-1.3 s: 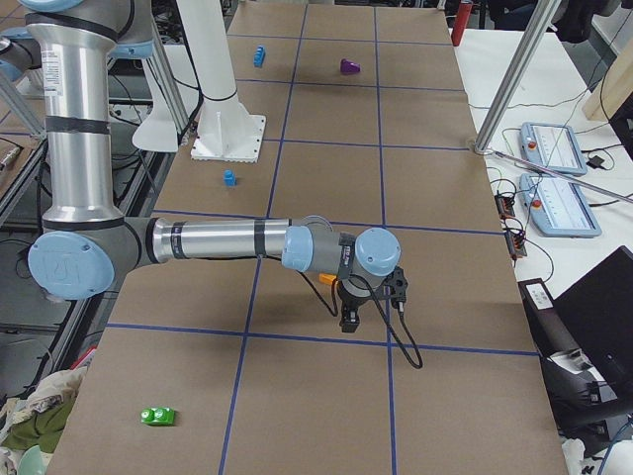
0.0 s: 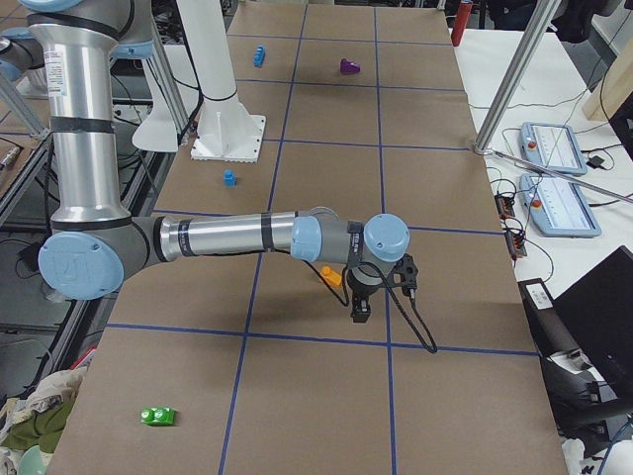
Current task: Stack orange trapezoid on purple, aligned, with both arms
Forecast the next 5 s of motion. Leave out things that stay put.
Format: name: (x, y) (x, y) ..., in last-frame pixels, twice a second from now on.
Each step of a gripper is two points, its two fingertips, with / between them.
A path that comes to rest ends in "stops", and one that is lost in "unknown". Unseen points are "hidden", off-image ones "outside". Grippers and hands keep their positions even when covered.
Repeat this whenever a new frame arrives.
purple trapezoid block: (349, 67) (349, 67) (349, 67) (349, 67) (349, 67) (349, 67) (357, 68) (366, 72) (367, 101) (368, 130) (366, 138)
robot's left gripper: outside/(354, 6) (359, 15)/(357, 24) (348, 42)/(348, 52) (345, 56)/(345, 67) (343, 66)/(342, 76) (341, 71)/(340, 77) (342, 68)/(342, 72) (358, 76)/(356, 80) (359, 112)/(355, 116) (361, 134)/(356, 138) (358, 141)/(353, 145)
robot's right gripper: (353, 281)/(355, 314) (366, 272)/(370, 306) (368, 270)/(371, 305) (368, 270)/(371, 304) (368, 269)/(371, 303) (369, 269)/(372, 303) (370, 267)/(373, 301) (368, 263)/(371, 298) stops

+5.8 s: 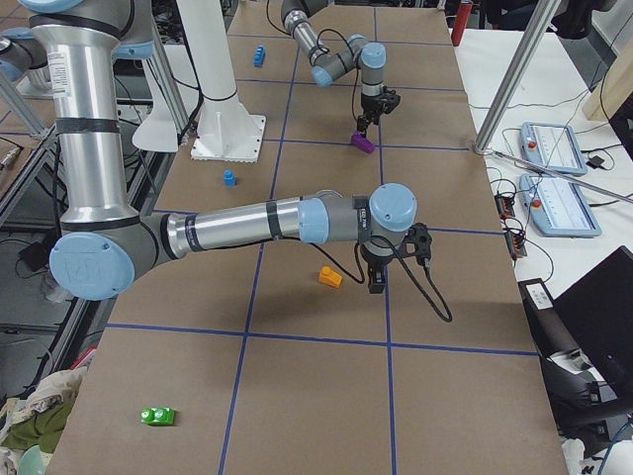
orange trapezoid block: (330, 277) (330, 277) (330, 277) (330, 277) (330, 277) (339, 259) (352, 234) (365, 208) (370, 173) (375, 136) (375, 120)
robot's left gripper: (370, 131)/(359, 142) (395, 98)/(387, 108) (399, 69)/(391, 78) (397, 61)/(390, 71) (395, 61)/(388, 70) (395, 61)/(388, 70) (395, 59)/(388, 68) (398, 42)/(390, 52) (392, 22)/(385, 33) (385, 17)/(377, 27) (380, 18)/(373, 28)
robot's right gripper: (369, 253)/(372, 286) (360, 246)/(359, 275) (341, 256)/(334, 281) (335, 263)/(328, 287) (333, 263)/(325, 286) (330, 266)/(324, 283) (331, 265)/(328, 274) (357, 212)/(353, 220) (375, 142)/(372, 149) (379, 115)/(375, 120) (371, 119)/(367, 123)

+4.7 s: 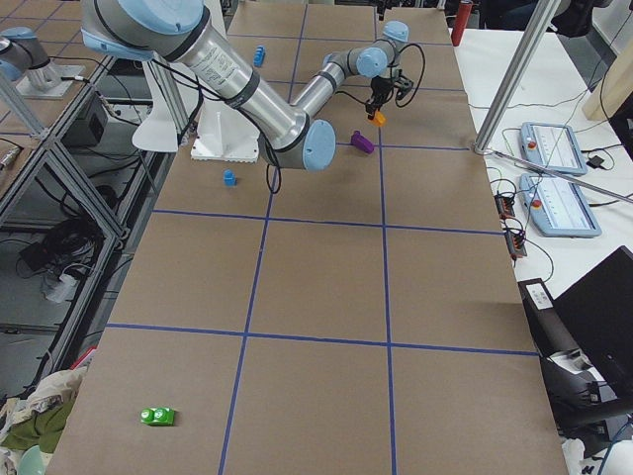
orange trapezoid block: (377, 118) (373, 122) (370, 125) (367, 129) (365, 129) (364, 129) (362, 130) stops
robot's right gripper: (375, 116)/(370, 120) (370, 122)/(366, 126) (368, 124)/(363, 127) (366, 127)/(361, 130) (365, 126)/(359, 129) (363, 126)/(357, 129) (361, 129)/(356, 132) stops

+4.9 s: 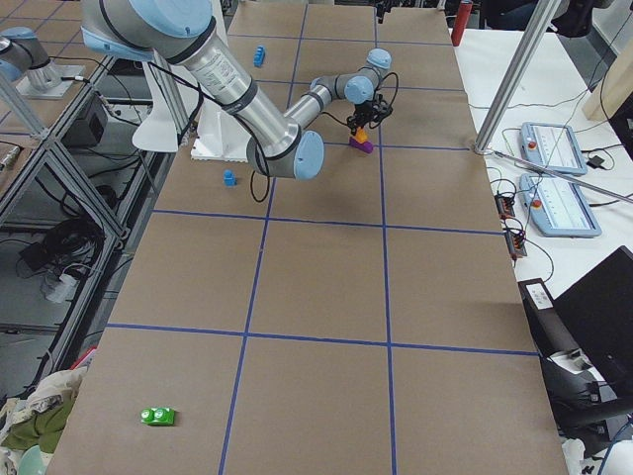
robot's left gripper: (381, 21)/(374, 31) (381, 21)/(374, 31) (381, 21)/(374, 31) (382, 21)/(375, 31) (382, 20)/(375, 30) (380, 10)/(375, 21) outside/(364, 6) outside/(354, 5) stops
robot's right gripper: (358, 132)/(353, 135) (358, 133)/(352, 136) (359, 130)/(348, 136) (365, 114)/(350, 126) (379, 118)/(366, 136) (385, 205)/(386, 228) (376, 264)/(380, 294) (354, 309)/(353, 343) (349, 303)/(346, 337) (345, 282)/(342, 315) (344, 287)/(343, 320)

